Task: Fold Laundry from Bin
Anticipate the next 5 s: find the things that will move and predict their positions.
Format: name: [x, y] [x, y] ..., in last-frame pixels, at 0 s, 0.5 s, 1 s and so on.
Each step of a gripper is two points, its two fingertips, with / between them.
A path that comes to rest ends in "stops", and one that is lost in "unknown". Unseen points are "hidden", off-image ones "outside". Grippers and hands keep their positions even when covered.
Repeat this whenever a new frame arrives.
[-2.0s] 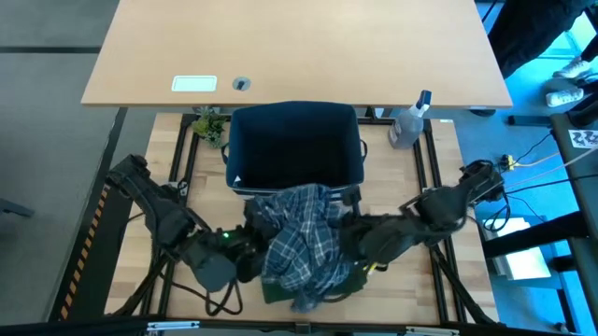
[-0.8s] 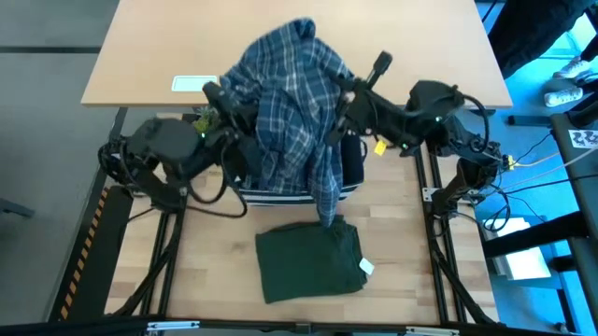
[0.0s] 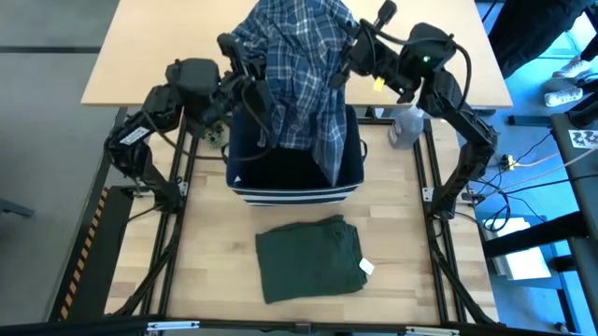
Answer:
blue plaid shirt: [299, 71] [301, 67] [301, 81] [297, 108] [297, 142] [299, 167] [299, 163] [295, 167] [296, 165] [297, 159] [297, 156]
robot's left gripper: [274, 62]/[274, 63] [280, 61]/[280, 62] [286, 70]/[286, 70] [285, 108]/[285, 109] [272, 141]/[272, 142] [274, 167]/[273, 169] [270, 144]/[268, 153] [258, 142]/[257, 153] [274, 162]/[272, 173] [277, 163]/[276, 170] [276, 141]/[276, 147]
robot's right gripper: [328, 21]/[328, 21] [324, 19]/[324, 19] [317, 32]/[318, 32] [307, 74]/[307, 73] [298, 124]/[298, 123] [312, 166]/[312, 165] [317, 155]/[317, 143] [331, 161]/[331, 147] [316, 173]/[314, 162] [306, 174]/[306, 172] [310, 154]/[310, 154]

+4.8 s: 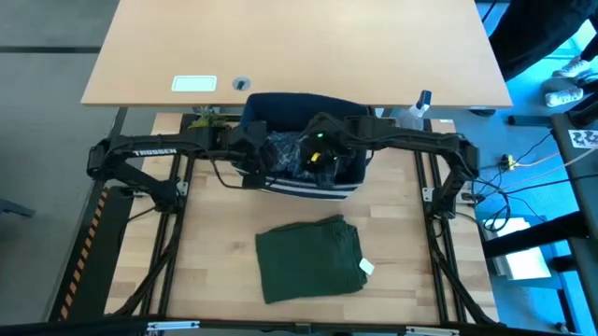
robot's left gripper: [277, 158]/[276, 163] [267, 139]/[267, 145] [268, 161]/[268, 167] [275, 197]/[274, 203] [264, 210]/[264, 211] [263, 212]/[263, 213] [263, 216]/[263, 216] [273, 246]/[273, 246] [279, 266]/[277, 271] [271, 267]/[267, 277] [258, 266]/[252, 275]
robot's right gripper: [303, 170]/[303, 169] [326, 147]/[326, 147] [325, 152]/[326, 143] [327, 148]/[327, 147] [314, 152]/[314, 152] [310, 152]/[310, 152] [329, 145]/[330, 140] [352, 217]/[352, 215] [355, 252]/[355, 250] [357, 273]/[353, 260] [368, 260]/[364, 243]

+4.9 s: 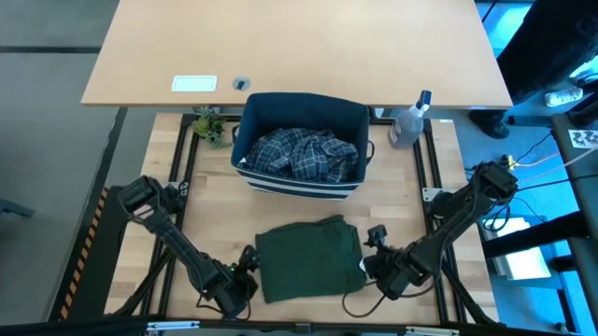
folded dark green garment: [310, 260] [310, 260] [315, 258] [319, 256] [319, 256] [317, 257] [309, 260] [303, 239] [294, 174] [295, 151] [297, 144]
robot's left gripper: [259, 267]/[253, 277] [266, 263]/[260, 269] [279, 257]/[272, 264] [282, 255]/[276, 261] [282, 255]/[275, 262] [284, 255]/[280, 260] [281, 257]/[280, 258] [272, 237]/[272, 238] [259, 169]/[259, 170] [258, 123]/[258, 124] [263, 130]/[263, 131]
robot's right gripper: [367, 261]/[362, 244] [370, 256]/[366, 240] [362, 256]/[357, 241] [360, 257]/[353, 244] [353, 257]/[346, 245] [342, 257]/[338, 249] [337, 251]/[336, 249] [330, 236]/[330, 234] [325, 173]/[325, 171] [327, 131]/[327, 129] [331, 140]/[330, 138]

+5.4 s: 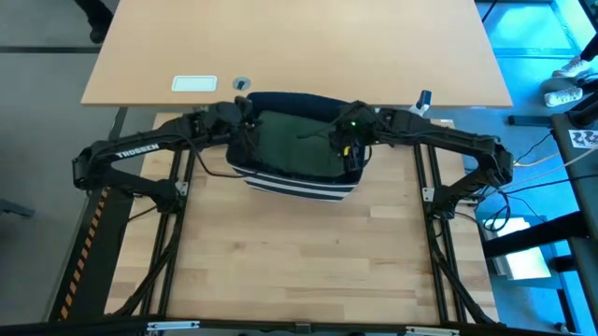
blue plaid shirt: [296, 161] [293, 162] [291, 163] [290, 163] [290, 163] [290, 163] [290, 163] [290, 163] [290, 163] [287, 163] [284, 163]
folded dark green garment: [297, 145] [292, 148] [289, 151] [288, 152] stops
navy and white striped fabric bin: [298, 146] [292, 148] [291, 148] [291, 148] [291, 148] [291, 148] [291, 148] [291, 148] [291, 148] [288, 148] [285, 147]
robot's left gripper: [262, 123]/[261, 130] [254, 125]/[251, 136] [246, 123]/[245, 135] [260, 129]/[259, 141] [270, 150]/[269, 158] [268, 132]/[267, 139] [233, 104]/[237, 113] [214, 108]/[221, 118] [218, 108]/[225, 118] [227, 117]/[234, 125] [226, 120]/[233, 128]
robot's right gripper: [331, 144]/[330, 137] [340, 149]/[339, 134] [340, 146]/[339, 130] [324, 139]/[323, 125] [315, 157]/[315, 156] [317, 145]/[317, 143] [340, 118]/[341, 115] [361, 119]/[369, 110] [360, 135]/[368, 128] [346, 142]/[353, 137] [347, 138]/[354, 133]

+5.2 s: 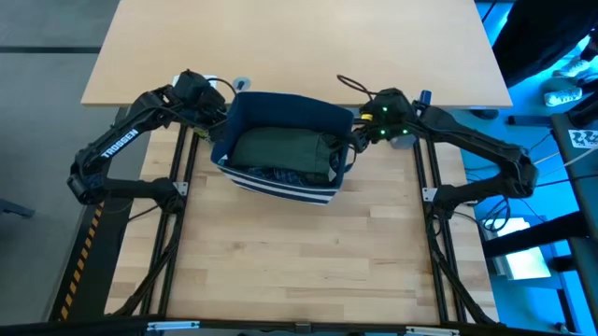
blue plaid shirt: [283, 162] [280, 160] [277, 158] [275, 156] [275, 155] [276, 152] [283, 135] [288, 117] [292, 109] [292, 113] [290, 115]
folded dark green garment: [284, 153] [283, 150] [282, 148] [281, 145] [282, 143] [283, 139] [289, 123] [292, 107] [296, 99] [297, 105] [297, 106]
navy and white striped fabric bin: [284, 147] [285, 144] [286, 141] [287, 138] [288, 136] [289, 133] [294, 117] [298, 103] [301, 95] [300, 98] [299, 101]
robot's left gripper: [227, 119]/[234, 127] [231, 117]/[235, 122] [240, 104]/[240, 104] [249, 91]/[249, 91] [254, 88]/[254, 88] [254, 87]/[254, 87] [255, 78]/[255, 78] [252, 70]/[252, 70] [254, 69]/[255, 69] stops
robot's right gripper: [344, 139]/[351, 134] [341, 136]/[344, 132] [344, 113]/[344, 112] [345, 111]/[347, 110] [334, 167]/[333, 161] [330, 177]/[327, 163] [343, 138]/[343, 137] [357, 90]/[358, 87] [358, 89]/[360, 81] [363, 81]/[369, 63] [306, 147]/[306, 145]

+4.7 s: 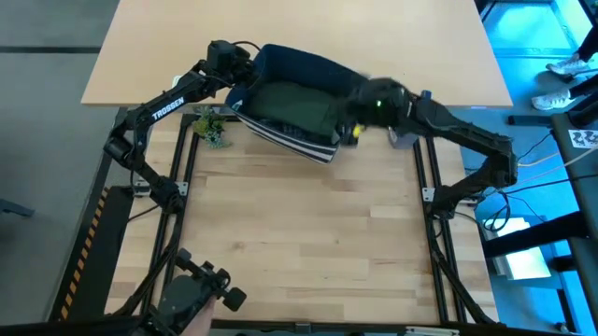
folded dark green garment: [294, 106] [298, 106] [296, 101] [299, 92] [309, 73] stops
navy and white striped fabric bin: [299, 101] [299, 101] [300, 98] [301, 90] [309, 72] stops
robot's left gripper: [254, 66]/[254, 66] [254, 66]/[254, 66] [254, 64]/[258, 67] [249, 36]/[260, 45] [265, 42]/[275, 54] [257, 49]/[264, 62] [230, 127]/[230, 128] [232, 160]/[232, 160] [213, 159]/[213, 159] [233, 178]/[233, 178] [237, 184]/[237, 184]
robot's right gripper: [334, 102]/[337, 87] [304, 158]/[304, 157] [311, 132]/[311, 132] [322, 113]/[322, 113] [347, 103]/[347, 103] [338, 99]/[338, 99] [356, 133]/[356, 132] [365, 160]/[365, 160] [394, 159]/[394, 159] [377, 173]/[377, 173] [377, 173]/[377, 173]

